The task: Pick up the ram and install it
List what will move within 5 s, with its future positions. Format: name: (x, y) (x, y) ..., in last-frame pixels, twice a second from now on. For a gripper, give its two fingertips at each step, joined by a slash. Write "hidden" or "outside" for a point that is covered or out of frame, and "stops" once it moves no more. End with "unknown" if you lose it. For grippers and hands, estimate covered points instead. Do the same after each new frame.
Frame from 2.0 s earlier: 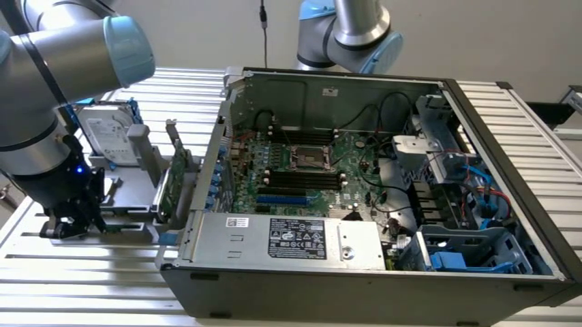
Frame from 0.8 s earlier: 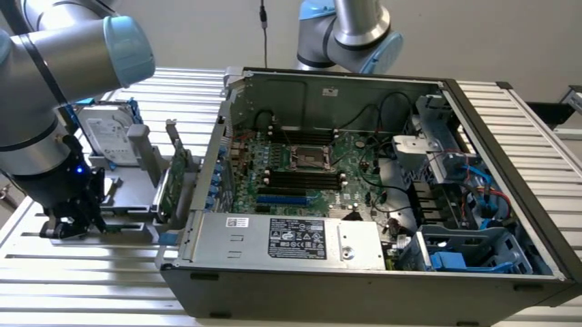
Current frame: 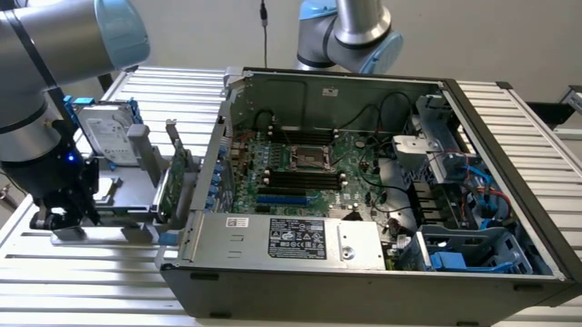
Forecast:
green RAM stick: (96, 222) (93, 213) (91, 205) (89, 197) (91, 187) (97, 176) (102, 164) (108, 153) (119, 144) (137, 143) (157, 142)
gripper: (92, 223)/(91, 225) (86, 215)/(85, 217) (82, 206)/(81, 208) (82, 197)/(81, 199) (86, 187)/(84, 189) (92, 176)/(91, 178) (99, 165)/(98, 167) (108, 153)/(107, 155) (120, 142)/(119, 144) (138, 139)/(137, 142) (158, 139)/(157, 141)

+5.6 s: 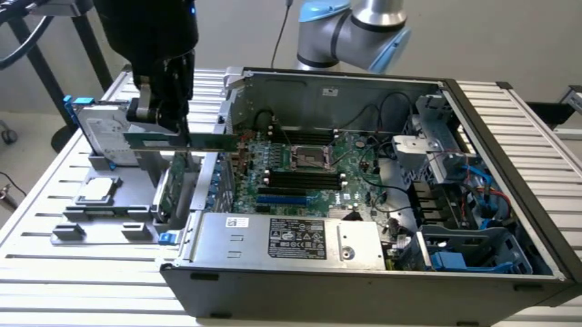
green RAM stick: (181, 142) (201, 141) (221, 140) (237, 137) (253, 134) (268, 132) (281, 131) (289, 130) (296, 130) (303, 130) (306, 132)
gripper: (181, 139)/(180, 141) (201, 138)/(200, 140) (220, 138)/(219, 140) (236, 135)/(236, 137) (251, 132)/(251, 134) (266, 130)/(265, 131) (281, 130)/(281, 132) (295, 130)/(295, 132) (299, 129)/(299, 131) (302, 130)/(302, 131) (304, 132)/(304, 133)

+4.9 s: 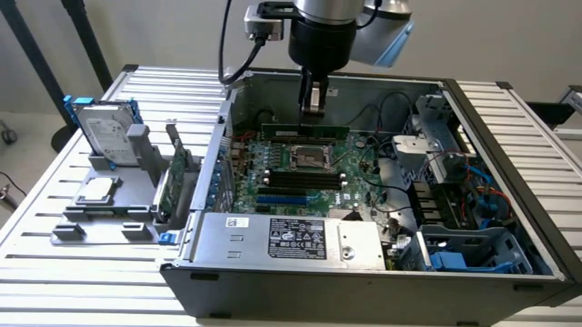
green RAM stick: (306, 132) (306, 134) (306, 137) (306, 139) (307, 140) (307, 141) (308, 142) (308, 143) (308, 144) (308, 146) (308, 149)
gripper: (304, 131)/(304, 133) (305, 134)/(305, 136) (305, 137)/(305, 139) (305, 140)/(305, 141) (305, 142)/(305, 143) (306, 144)/(306, 145) (307, 144)/(306, 145) (307, 144)/(307, 145) (307, 144)/(307, 146) (307, 145)/(307, 146) (307, 151)/(307, 153)

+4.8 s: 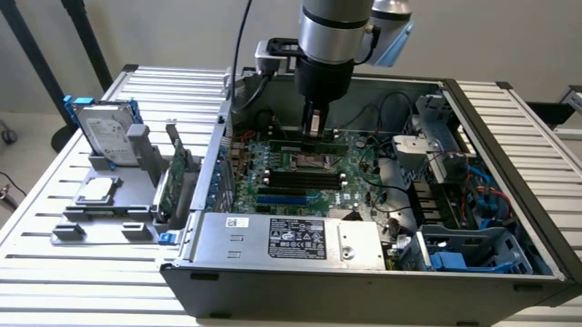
green RAM stick: (308, 147) (308, 152) (307, 157) (307, 161) (307, 165) (306, 169) stops
gripper: (307, 148)/(306, 149) (307, 154)/(307, 156) (306, 158)/(306, 160) (306, 162)/(306, 163) (305, 165)/(305, 167) (305, 169)/(305, 171) (305, 172)/(304, 174) stops

